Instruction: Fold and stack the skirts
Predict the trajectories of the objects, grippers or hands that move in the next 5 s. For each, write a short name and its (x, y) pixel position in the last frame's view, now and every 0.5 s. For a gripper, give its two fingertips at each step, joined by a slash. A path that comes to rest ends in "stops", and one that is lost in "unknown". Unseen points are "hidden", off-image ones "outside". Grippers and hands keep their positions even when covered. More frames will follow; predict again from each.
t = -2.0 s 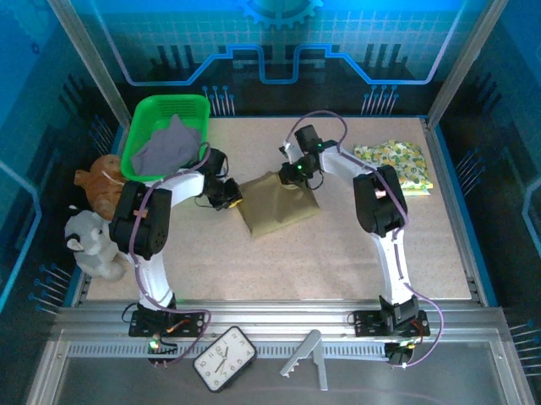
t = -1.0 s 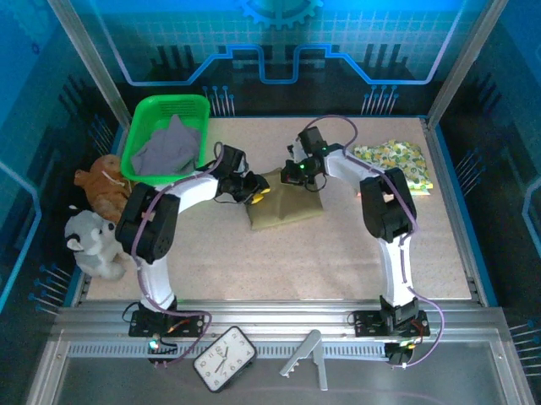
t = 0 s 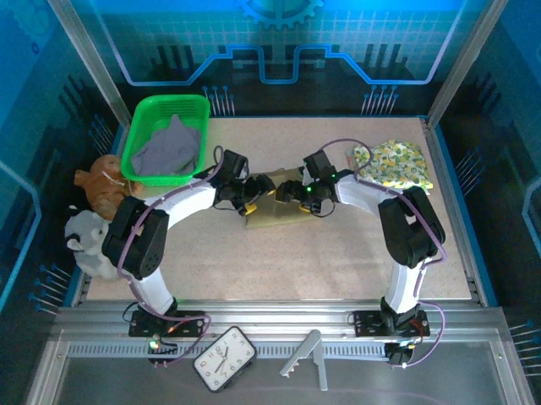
olive green cloth: (281, 197) (281, 197) (281, 197) (281, 197) (281, 197) (302, 190) (336, 175) (356, 156) (367, 140) (385, 153) (393, 162)
robot's left gripper: (257, 206)/(274, 191) (249, 218)/(270, 200) (252, 209)/(273, 192) (252, 214)/(273, 198) (252, 214)/(273, 198) (245, 210)/(266, 193) (236, 213)/(258, 196) stops
robot's right gripper: (278, 199)/(299, 206) (281, 203)/(304, 209) (301, 191)/(326, 197) (299, 199)/(321, 206) (305, 201)/(308, 203) (323, 192)/(324, 192) (361, 164)/(362, 163) (367, 144)/(368, 144) (377, 128)/(377, 128) (406, 141)/(407, 141) (406, 166)/(407, 166)

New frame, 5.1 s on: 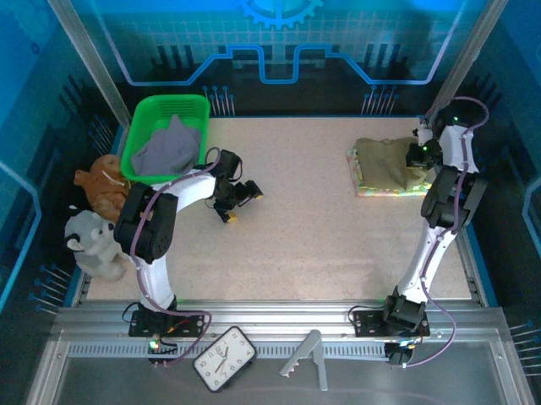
grey-purple cloth: (168, 149) (168, 149) (168, 149) (168, 149) (168, 149) (169, 150) (169, 144) (168, 127) (188, 115) (215, 123) (238, 145)
robot's left gripper: (237, 216)/(259, 199) (236, 216)/(258, 199) (232, 212)/(255, 195) (227, 205)/(250, 188) (191, 186)/(216, 169) (160, 152)/(186, 140) (178, 163)/(190, 160) (158, 119)/(159, 119) (167, 60)/(167, 60) (201, 45)/(202, 45) (239, 80)/(240, 80)
robot's right gripper: (408, 165)/(413, 166) (394, 155)/(423, 157) (376, 172)/(402, 173) (393, 144)/(422, 147) (385, 162)/(412, 167) (394, 141)/(427, 149) (383, 159)/(412, 171) (376, 149)/(403, 162) (362, 145)/(387, 155) (322, 150)/(344, 147) (269, 150)/(281, 136)

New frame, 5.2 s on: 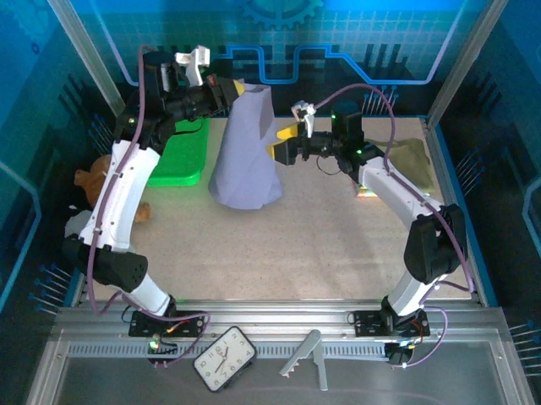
grey-purple cloth: (247, 154) (260, 155) (272, 157) (285, 159) (299, 128) (268, 128) (267, 206) (264, 208) (262, 210) (278, 207) (287, 203)
robot's left gripper: (242, 88)/(242, 87) (246, 93)/(247, 92) (243, 93)/(243, 93) (251, 108)/(252, 108) (266, 69)/(267, 69) (244, 114)/(244, 113) (206, 206)/(229, 190) (230, 206)/(255, 193) (235, 218)/(259, 205) (290, 226)/(316, 217) (244, 190)/(268, 176)
robot's right gripper: (268, 149)/(277, 136) (265, 132)/(279, 123) (270, 135)/(270, 134) (302, 130)/(302, 129) (326, 91)/(326, 90) (296, 142)/(296, 142) (278, 224)/(293, 203) (286, 205)/(310, 211) (291, 201)/(313, 214) (278, 152)/(299, 164) (311, 156)/(333, 168)

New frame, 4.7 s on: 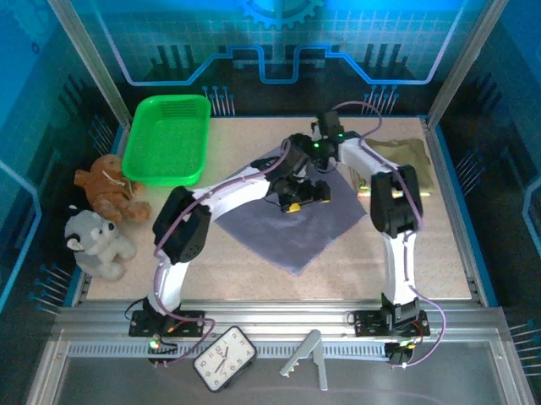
grey-purple cloth: (289, 203) (286, 203) (278, 202) (271, 192) stops
robot's left gripper: (301, 207)/(327, 200) (227, 196)/(250, 182) (215, 224)/(239, 209) (228, 232)/(252, 217) (217, 226)/(241, 208) (192, 253)/(215, 235) (203, 261)/(218, 250) (215, 249)/(218, 247) stops
robot's right gripper: (287, 149)/(309, 160) (315, 188)/(337, 201) (307, 183)/(328, 196) (294, 148)/(314, 161) (313, 154)/(338, 164) (342, 187)/(367, 200) (339, 191)/(362, 205) (337, 198)/(357, 209) (332, 225)/(342, 231) (329, 223)/(336, 228) (333, 228)/(334, 229)

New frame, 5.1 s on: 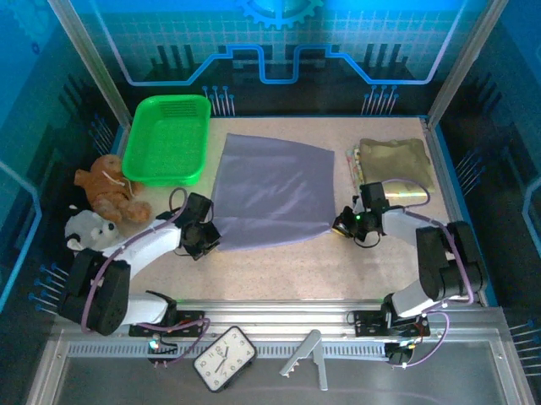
grey-purple cloth: (274, 192) (280, 192) (276, 181) (277, 180) (278, 178) (279, 176) (278, 186) (277, 195) (277, 200) stops
robot's left gripper: (215, 247)/(215, 247) (208, 217)/(208, 217) (220, 149)/(221, 149) (230, 131)/(231, 131) (233, 132)/(233, 132) (230, 146)/(255, 135) (242, 187)/(264, 174) (236, 218)/(257, 202) (249, 167)/(269, 151) (243, 177)/(262, 161) (248, 175)/(271, 162)
robot's right gripper: (334, 227)/(334, 228) (342, 219)/(343, 219) (341, 177)/(342, 177) (344, 175)/(344, 175) (342, 171)/(344, 173) (330, 153)/(349, 170) (304, 184)/(324, 198) (307, 200)/(327, 212) (293, 167)/(312, 181) (301, 173)/(321, 185) (328, 198)/(351, 211)

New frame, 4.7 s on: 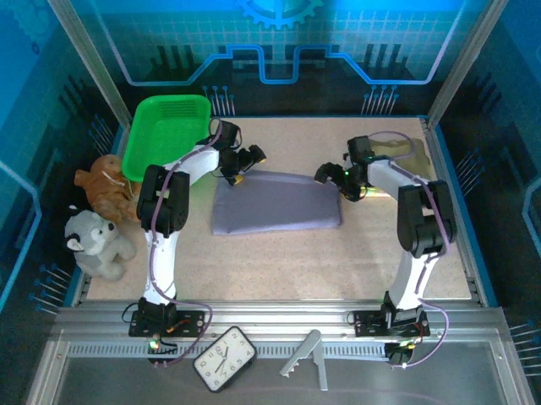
grey-purple cloth: (276, 202) (276, 202) (276, 202) (276, 203) (276, 204) (279, 205) (272, 205) (263, 207) (261, 209) (258, 212) (258, 215)
robot's left gripper: (243, 177)/(262, 160) (268, 179)/(287, 173) (280, 221)/(280, 221) (283, 229)/(283, 229) (283, 229)/(283, 229) (264, 216)/(276, 211) (232, 214)/(234, 213) (233, 212)/(233, 212) (232, 212)/(233, 212) (220, 211)/(225, 208) (236, 204)/(241, 201)
robot's right gripper: (318, 181)/(340, 194) (330, 215)/(349, 230) (329, 212)/(343, 228) (330, 217)/(339, 228) (326, 212)/(334, 220) (336, 214)/(337, 214) (311, 191)/(312, 190) (253, 214)/(254, 213) (249, 225)/(249, 224) (243, 229)/(251, 221) (272, 195)/(273, 195)

